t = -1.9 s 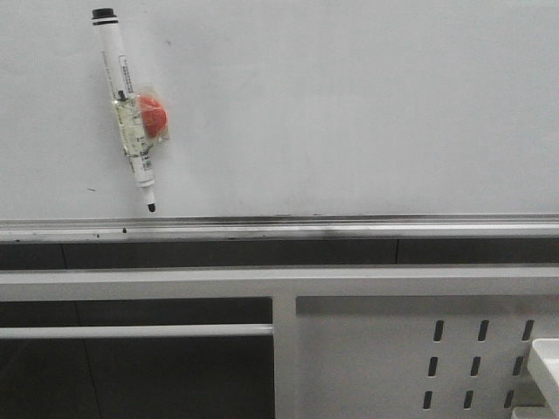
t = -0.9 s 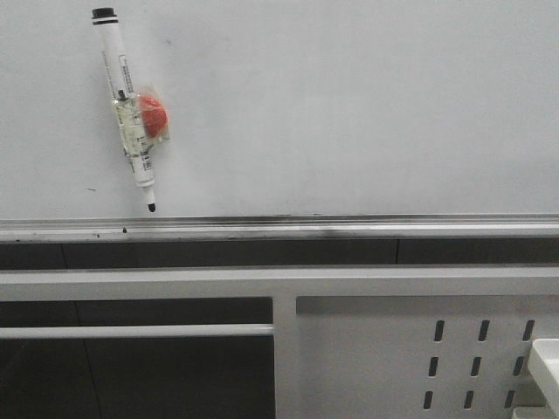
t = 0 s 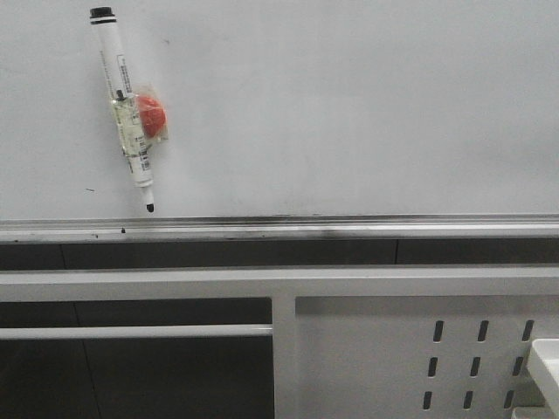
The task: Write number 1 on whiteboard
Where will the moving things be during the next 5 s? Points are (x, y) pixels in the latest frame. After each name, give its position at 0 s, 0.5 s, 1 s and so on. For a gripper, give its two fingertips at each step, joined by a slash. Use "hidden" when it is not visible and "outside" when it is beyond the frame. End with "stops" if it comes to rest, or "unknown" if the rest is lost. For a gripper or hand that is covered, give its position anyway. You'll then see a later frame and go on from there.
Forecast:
white marker with taped red magnet: (128, 108) (128, 108) (128, 108) (128, 108) (128, 108) (128, 108) (128, 108) (144, 120) (184, 149) (224, 179) (249, 155)
left gripper: outside outside outside outside outside (92, 144)/(86, 129) (133, 180)/(125, 167) (181, 204)/(173, 191) (212, 244)/(202, 227) (243, 284)/(232, 264) (242, 243)/(229, 216)

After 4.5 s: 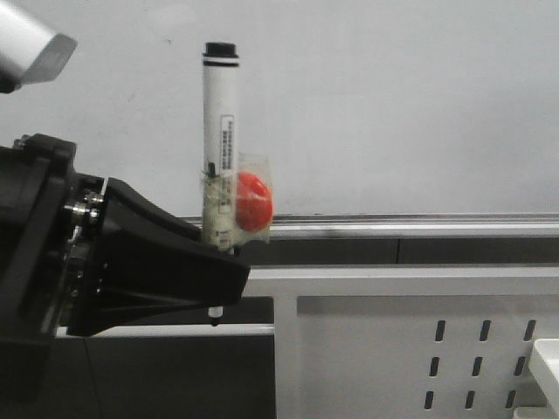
white marker with taped red magnet: (224, 179) (249, 155) (275, 131) (310, 106) (328, 96) (331, 107) (384, 68) (456, 12) (465, 18) (436, 5) (397, 2)
left gripper: (243, 284)/(232, 264) (242, 243)/(229, 216) (241, 202)/(226, 169) (268, 176)/(250, 137) (289, 169)/(268, 127) (297, 186)/(259, 102) outside outside outside outside outside
right gripper: outside outside (360, 77)/(341, 44) (342, 94)/(323, 63) (336, 100)/(316, 70) (342, 111)/(322, 81) outside outside (528, 4)/(514, 0) outside outside

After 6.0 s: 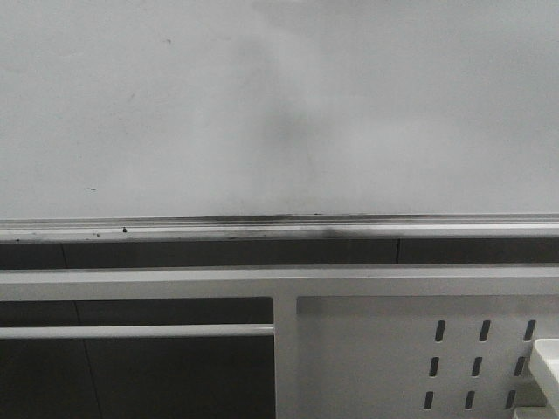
white marker with taped red magnet: hidden (319, 5) (300, 81) (225, 161) (161, 59) (166, 80) (165, 65) (141, 56) (68, 35) (57, 51) (91, 54)
left gripper: outside outside outside outside (84, 197)/(74, 100) (135, 157)/(114, 74) (132, 138)/(115, 80) (116, 127)/(101, 90) (68, 96)/(52, 77) (66, 107)/(61, 87) (107, 98)/(129, 66)
right gripper: outside outside (290, 138)/(279, 113) (229, 171)/(210, 140) (173, 54)/(145, 19) (182, 79)/(151, 39) (179, 61)/(148, 24) outside outside outside outside

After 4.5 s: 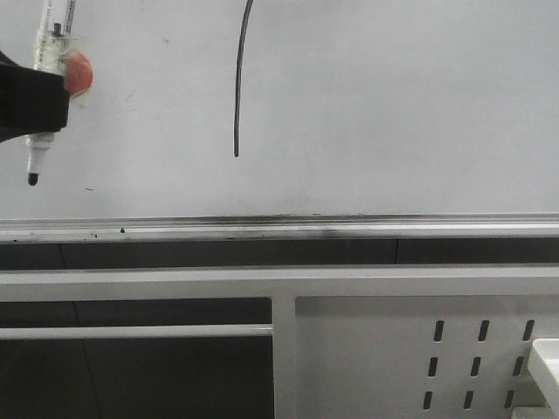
white marker with taped red magnet: (57, 51) (91, 54) (98, 73) (102, 82) (104, 98) (116, 89) (107, 93) (112, 99) (129, 114) (118, 109) (116, 118)
left gripper: (66, 107)/(61, 87) (107, 98)/(129, 66) (118, 119)/(144, 88) (123, 129)/(152, 98) (128, 149)/(160, 122) (138, 135)/(146, 82) (126, 135)/(111, 58) (131, 143)/(104, 59) (146, 158)/(116, 76) (138, 153)/(115, 80) (140, 154)/(116, 86)

